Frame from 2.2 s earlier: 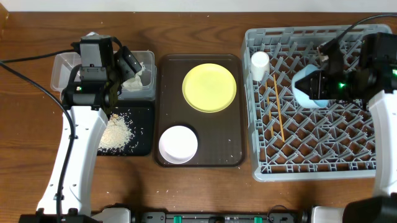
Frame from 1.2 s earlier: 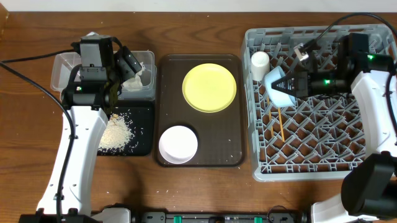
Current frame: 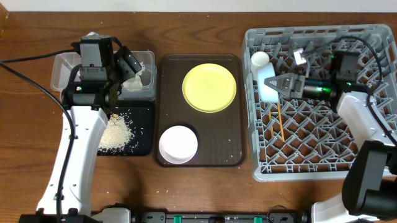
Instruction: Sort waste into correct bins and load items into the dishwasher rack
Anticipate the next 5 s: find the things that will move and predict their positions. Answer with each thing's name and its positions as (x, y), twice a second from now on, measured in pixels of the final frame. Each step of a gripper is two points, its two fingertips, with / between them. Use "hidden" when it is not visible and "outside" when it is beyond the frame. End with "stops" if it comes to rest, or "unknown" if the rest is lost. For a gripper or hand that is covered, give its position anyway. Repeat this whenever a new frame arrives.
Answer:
light blue bowl: (267, 83) (267, 83) (265, 83) (264, 82) (265, 83) (270, 87) (274, 97) stops
robot's right gripper: (265, 81)/(265, 81) (272, 77)/(272, 77) (264, 79)/(264, 79) (265, 72)/(265, 72) (265, 79)/(265, 79) (283, 77)/(283, 79) (295, 74)/(295, 77) (289, 84)/(293, 89) (245, 79)/(256, 76) (211, 105)/(222, 99) (209, 110)/(220, 104)

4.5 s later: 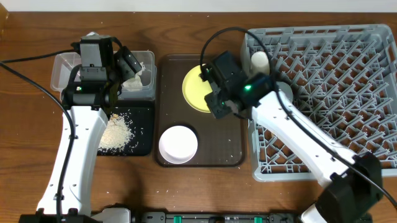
yellow plate: (209, 87) (209, 87) (209, 87) (209, 87) (209, 87) (209, 87) (209, 88) (209, 88) (211, 87) (239, 67) (282, 50)
robot's right gripper: (211, 105)/(222, 99) (209, 110)/(220, 104) (207, 110)/(218, 104) (205, 108)/(217, 102) (205, 110)/(217, 103) (203, 115)/(215, 106) (192, 118)/(200, 109) (195, 113)/(196, 112) (197, 112)/(197, 112) (214, 79)/(214, 79) (296, 44)/(296, 44)

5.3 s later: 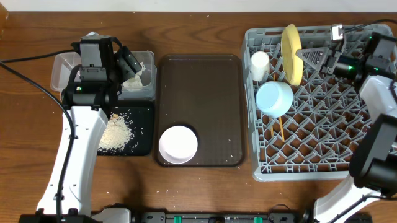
yellow plate: (292, 55) (289, 60) stops
robot's right gripper: (296, 53)/(296, 53) (307, 50)/(305, 51) (327, 47)/(326, 54) (333, 59)/(348, 67) (276, 83)/(294, 83) (214, 106)/(222, 101) (198, 120)/(205, 115) (194, 115)/(198, 112) (185, 115)/(188, 112) (180, 111)/(182, 109) (176, 125)/(178, 123)

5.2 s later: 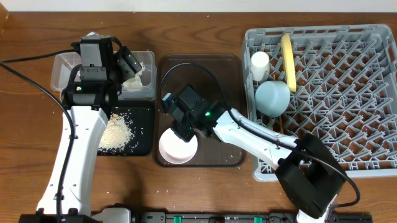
pale pink bowl: (178, 144) (178, 144) (179, 144) (184, 141) (191, 133) (194, 130) (194, 130) (193, 131) (192, 134) stops
robot's right gripper: (176, 127)/(178, 125) (178, 133)/(181, 129) (185, 141)/(187, 138) (191, 134)/(194, 131) (197, 117)/(200, 115) (193, 122)/(196, 119) (194, 118)/(198, 114) (188, 137)/(197, 127) (180, 146)/(187, 136) (174, 144)/(180, 136) (181, 148)/(185, 142)

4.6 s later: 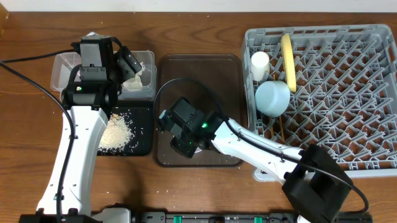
pale pink bowl: (192, 134) (190, 136) (191, 136) (195, 134) (195, 134) (195, 134) (195, 134) (195, 133) (207, 124) (234, 108) (266, 91)
robot's right gripper: (176, 147)/(181, 139) (182, 149)/(185, 143) (196, 136)/(196, 136) (199, 126)/(202, 123) (178, 148)/(184, 139) (181, 148)/(187, 140) (181, 151)/(185, 144) (185, 148)/(185, 148) (195, 136)/(195, 136) (213, 108)/(213, 108) (262, 89)/(262, 89)

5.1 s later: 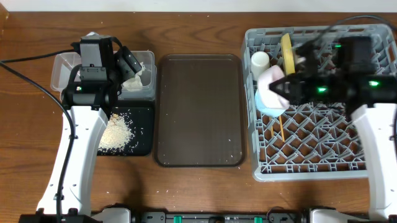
pale pink bowl: (273, 87) (291, 94) (318, 76) (321, 63) (315, 61) (311, 68) (317, 77) (317, 82) stops
robot's right gripper: (271, 86)/(271, 86) (293, 92)/(293, 92) (326, 75)/(326, 75) (329, 55)/(329, 55) (324, 55)/(324, 55) (322, 64)/(322, 64) (326, 65)/(325, 73) (336, 69)/(348, 85) (318, 72)/(347, 81) (242, 104)/(272, 94) (206, 133)/(231, 115)

